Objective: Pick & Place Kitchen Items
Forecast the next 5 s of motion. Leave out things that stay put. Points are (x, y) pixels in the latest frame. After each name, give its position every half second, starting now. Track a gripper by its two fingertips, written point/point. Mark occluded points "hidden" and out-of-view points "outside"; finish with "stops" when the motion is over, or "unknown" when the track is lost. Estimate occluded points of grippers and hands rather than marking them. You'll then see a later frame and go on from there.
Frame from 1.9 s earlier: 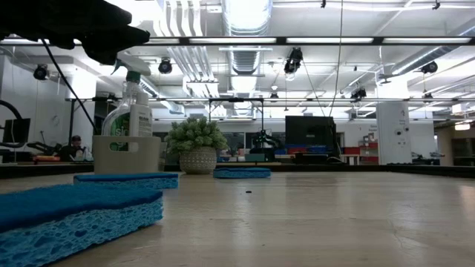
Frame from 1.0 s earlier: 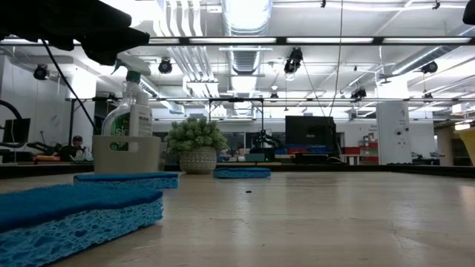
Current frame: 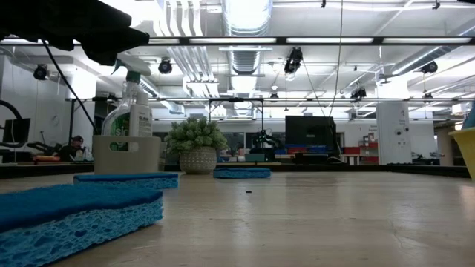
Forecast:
blue sponge: (472, 120) (468, 113) (467, 108) (467, 108) (467, 108) (467, 108) hidden hidden hidden hidden hidden
robot's left gripper: (148, 38)/(131, 23) (148, 39)/(131, 25) (148, 39)/(131, 25) (148, 39)/(131, 25) (148, 39)/(131, 25) (148, 40)/(131, 25) (148, 39)/(130, 25) (148, 40)/(130, 25) (148, 40)/(130, 25) (148, 51)/(128, 35) (156, 35)/(133, 19)
robot's right gripper: outside outside outside outside (419, 71)/(419, 71) outside outside outside (406, 84)/(406, 84) (264, 91)/(257, 81) (210, 102)/(212, 98)

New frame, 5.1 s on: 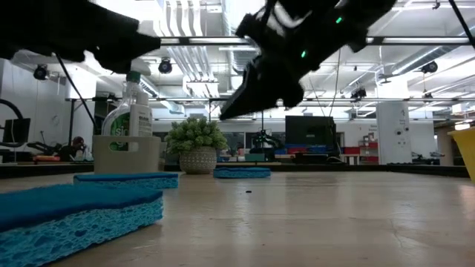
blue sponge: (242, 173) (242, 173) (242, 173) (250, 173) (266, 178) (271, 182) (272, 187) (273, 188) (276, 177) (274, 117) (300, 6)
robot's left gripper: (160, 43)/(138, 28) (173, 62)/(161, 52) (172, 65)/(161, 54) (172, 69)/(160, 59) (172, 68)/(160, 58) (172, 66)/(159, 54) stops
robot's right gripper: (220, 116)/(222, 111) (234, 134)/(235, 134) (244, 167)/(245, 165) (257, 185)/(257, 184) (282, 181)/(276, 182) (294, 180)/(281, 169) (300, 172)/(279, 163) (273, 194)/(256, 181) (270, 186)/(269, 185) (272, 76)/(272, 76) outside

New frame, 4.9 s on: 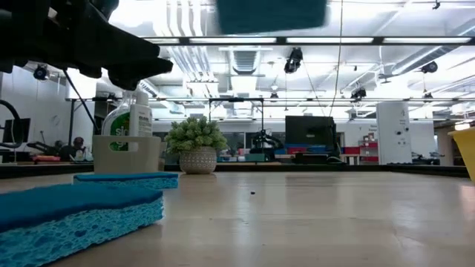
blue sponge: (272, 7) (416, 1) hidden hidden hidden (469, 119) (464, 105) (460, 101) (456, 113) (463, 119) (469, 123)
yellow plastic basket: (468, 151) (468, 151) (468, 151) (468, 151) (463, 157) (460, 161) (460, 161) (460, 161) (460, 161) (463, 159) (468, 153)
robot's right gripper: outside outside outside outside outside outside outside outside outside/(447, 52) (397, 72)/(397, 72) outside/(474, 114)

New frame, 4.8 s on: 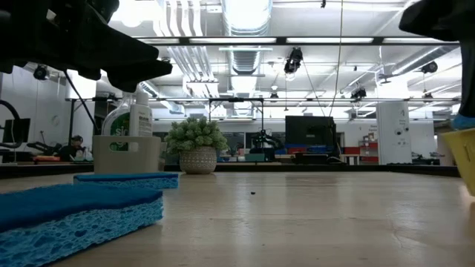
blue sponge: (126, 182) (126, 182) (126, 182) (126, 182) (126, 182) (126, 182) (126, 182) (126, 182) (132, 181) (165, 150) (201, 112)
yellow plastic basket: (465, 157) (471, 146) hidden hidden hidden hidden hidden hidden hidden hidden hidden
robot's left gripper: (171, 68)/(157, 57) (171, 68)/(157, 57) (171, 68)/(157, 57) (170, 69)/(157, 58) (170, 70)/(157, 57) (163, 103)/(149, 89) (135, 134)/(127, 129) (131, 182)/(127, 182) (139, 176)/(137, 175) (161, 153)/(161, 153) (203, 92)/(203, 92)
robot's right gripper: (471, 113)/(470, 113) (463, 111)/(463, 111) outside outside outside (358, 11)/(356, 12) (377, 14)/(362, 15) (389, 25)/(368, 26) (391, 32)/(369, 32) (382, 50)/(361, 49) outside/(274, 10)

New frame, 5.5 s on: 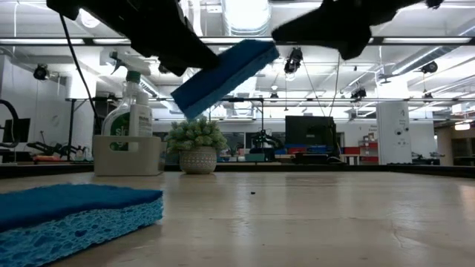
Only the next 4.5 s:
blue sponge: (225, 78) (231, 72) (237, 66) (258, 50) (286, 28) hidden hidden hidden hidden hidden
robot's left gripper: (217, 67)/(217, 67) (223, 57)/(223, 57) (223, 53)/(223, 52) outside outside outside outside outside (181, 4)/outside (181, 5)/outside
robot's right gripper: outside/(275, 34) (253, 18)/(261, 54) (249, 48)/(250, 50) (268, 16)/(268, 17) outside outside outside outside outside outside

